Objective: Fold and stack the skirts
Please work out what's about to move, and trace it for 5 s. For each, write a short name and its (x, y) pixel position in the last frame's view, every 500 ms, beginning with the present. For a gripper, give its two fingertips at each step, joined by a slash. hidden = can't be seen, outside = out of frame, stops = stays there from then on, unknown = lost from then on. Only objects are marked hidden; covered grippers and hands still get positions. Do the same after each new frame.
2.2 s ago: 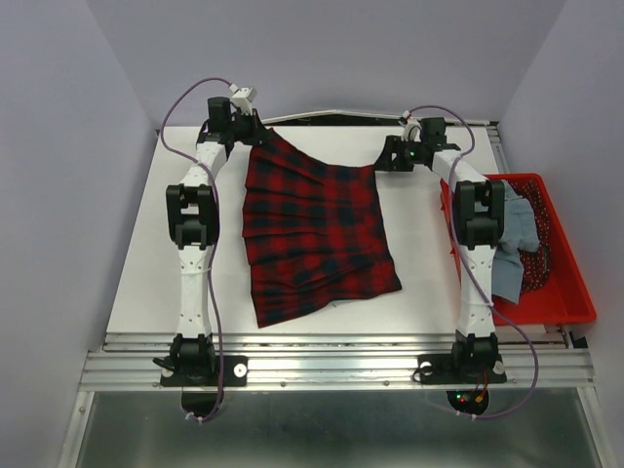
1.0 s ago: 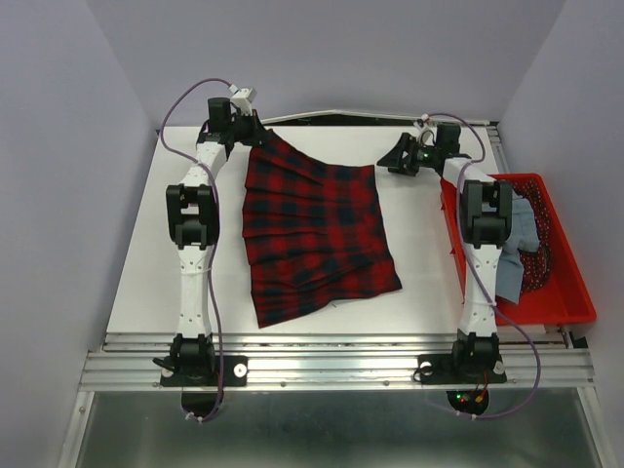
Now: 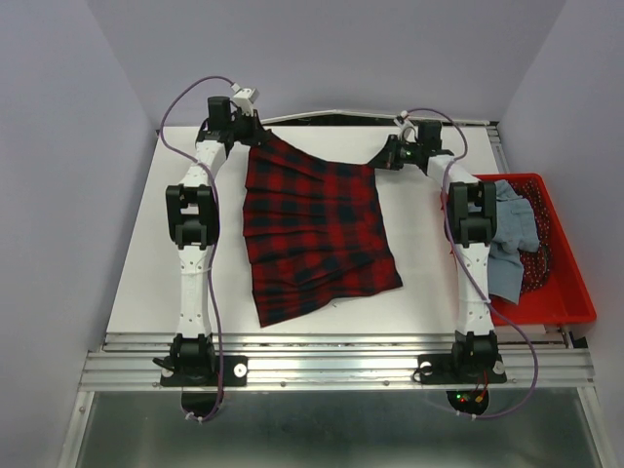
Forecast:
red plaid skirt: (312, 230) (319, 217) (328, 248) (330, 267) (330, 267) (330, 267) (330, 267) (330, 264) (330, 278) (330, 261) (312, 240)
robot's left gripper: (268, 137)/(268, 137) (263, 127)/(263, 127) (267, 215)/(267, 215) (265, 250)/(274, 279) (277, 234)/(286, 265) (291, 261)/(295, 282) (291, 273)/(291, 273) (293, 249)/(293, 249) (291, 295)/(291, 295) (286, 271)/(286, 271) (262, 234)/(273, 257)
robot's right gripper: (368, 165)/(368, 165) (375, 142)/(375, 142) (386, 197)/(386, 197) (386, 274)/(388, 253) (383, 244)/(390, 222) (383, 281)/(386, 261) (387, 271)/(387, 270) (388, 226)/(388, 226) (395, 295)/(395, 295) (379, 285)/(379, 285) (359, 251)/(368, 228)

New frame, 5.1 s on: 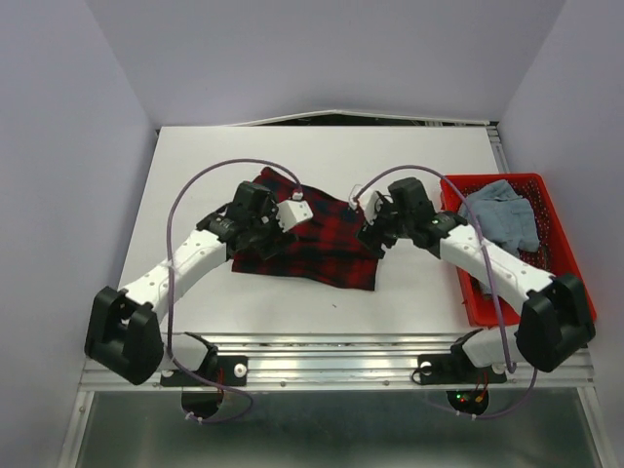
robot's left gripper: (267, 220)/(279, 245) (338, 229)/(341, 247) (358, 243)/(358, 261) (360, 253)/(359, 254) (361, 251)/(361, 251) (361, 250)/(361, 250) (361, 245)/(361, 245) (361, 242)/(361, 242) (358, 242)/(358, 242) (362, 249)/(362, 249) (364, 273)/(364, 273)
robot's right gripper: (362, 245)/(374, 222) (382, 249)/(385, 248) (376, 265)/(376, 265) (375, 261)/(376, 262) (373, 265)/(374, 265) (380, 255)/(380, 255) (380, 260)/(383, 261) (388, 247)/(391, 247) (376, 258)/(377, 258) (373, 252)/(374, 252) (374, 251)/(375, 252)

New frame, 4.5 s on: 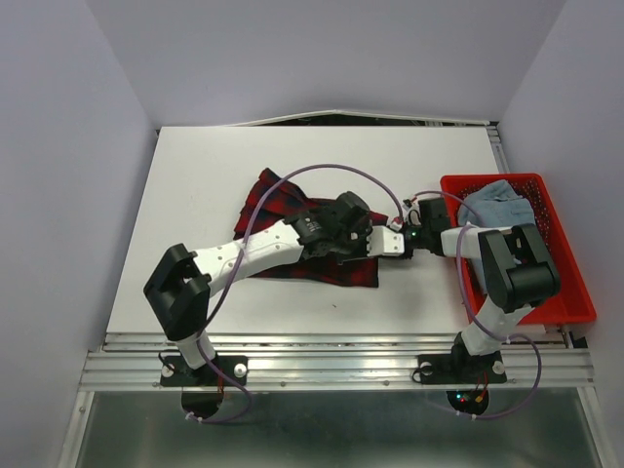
red plaid skirt: (308, 236) (307, 247) (306, 257) (306, 264) (306, 264) (306, 264) (306, 264) (306, 257) (306, 249) (306, 239) (306, 229)
robot's left gripper: (362, 251)/(362, 251) (365, 275)/(365, 275) (372, 285)/(372, 285) (375, 288)/(375, 288) (373, 288)/(373, 288) (373, 288)/(373, 288) (372, 288)/(372, 288) (364, 273)/(365, 281) (292, 246)/(294, 248) (300, 213)/(300, 214) (297, 196)/(301, 202)
robot's right gripper: (373, 252)/(374, 252) (374, 251)/(375, 252) (374, 251)/(375, 252) (386, 237)/(391, 239) (382, 250)/(383, 251) (380, 250)/(380, 250) (378, 252)/(378, 252) (380, 261)/(380, 261) (379, 262)/(379, 262) (363, 277)/(364, 277) (369, 215)/(373, 213)

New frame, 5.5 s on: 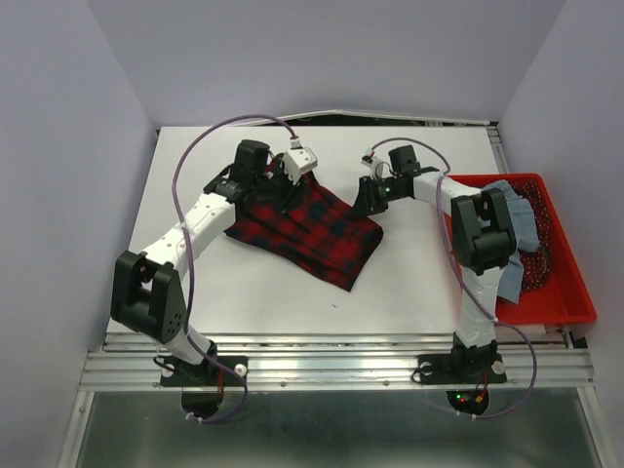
red plaid skirt: (304, 225) (319, 239) (320, 228) (321, 226) (321, 226) (321, 226) (320, 226) (318, 227) stops
robot's left gripper: (297, 193)/(304, 201) (291, 235)/(294, 237) (273, 200)/(281, 202) (272, 246)/(276, 245) (281, 257)/(282, 257) (285, 257)/(285, 257) (286, 256)/(286, 256) (287, 255)/(287, 255) (288, 254)/(288, 254) (268, 250)/(270, 249) (283, 259)/(283, 259)
robot's right gripper: (349, 217)/(352, 216) (356, 263)/(358, 263) (351, 215)/(364, 212) (295, 252)/(311, 243) (295, 263)/(311, 254) (291, 263)/(306, 256) (293, 263)/(293, 263) (283, 262)/(283, 262) (283, 273)/(283, 273) (285, 277)/(285, 277) (279, 266)/(279, 266)

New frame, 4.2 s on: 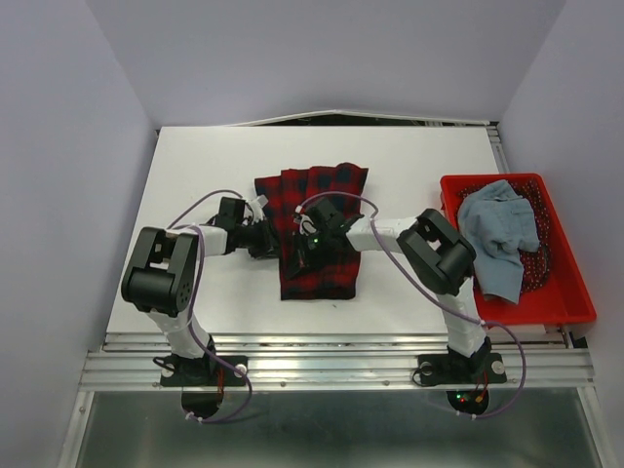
red plaid skirt: (316, 228) (315, 226) (314, 224) (317, 220) (321, 213) (319, 207) (317, 208) (318, 216) stops
robot's left gripper: (286, 254)/(286, 253) (266, 245)/(268, 244) (293, 260)/(293, 260) (289, 270)/(289, 270) (291, 267)/(291, 267) (292, 264)/(292, 264) (294, 230)/(294, 230) (299, 221)/(299, 221) (283, 198)/(289, 197) (310, 227)/(318, 245) (318, 264)/(319, 287)
robot's right gripper: (288, 278)/(288, 278) (285, 274)/(285, 274) (277, 264)/(277, 264) (276, 256)/(276, 256) (318, 214)/(330, 221) (325, 266)/(328, 270) (327, 270)/(330, 272) (333, 283)/(337, 285) (327, 260)/(339, 258) (318, 211)/(329, 210) (319, 227)/(328, 227)

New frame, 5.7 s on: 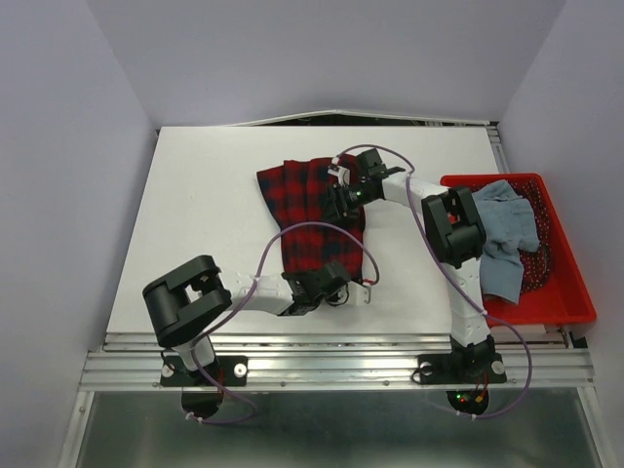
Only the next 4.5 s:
red plaid skirt: (318, 214) (313, 228) (322, 252) (328, 259) (325, 269) (322, 266) (321, 263) stops
robot's left gripper: (322, 275)/(322, 275) (327, 287)/(327, 287) (333, 313)/(333, 313) (340, 285)/(340, 285) (325, 247)/(325, 247) (324, 239)/(324, 239) (322, 235)/(323, 236) (315, 215)/(319, 227) (297, 199)/(313, 215) (314, 244)/(331, 249)
robot's right gripper: (320, 228)/(328, 228) (314, 230)/(325, 228) (312, 177)/(325, 170) (316, 228)/(321, 226) (312, 252)/(315, 250) (311, 255)/(313, 253) (311, 252)/(313, 250) (311, 247)/(313, 246) (308, 243)/(312, 242) (308, 240)/(314, 239)

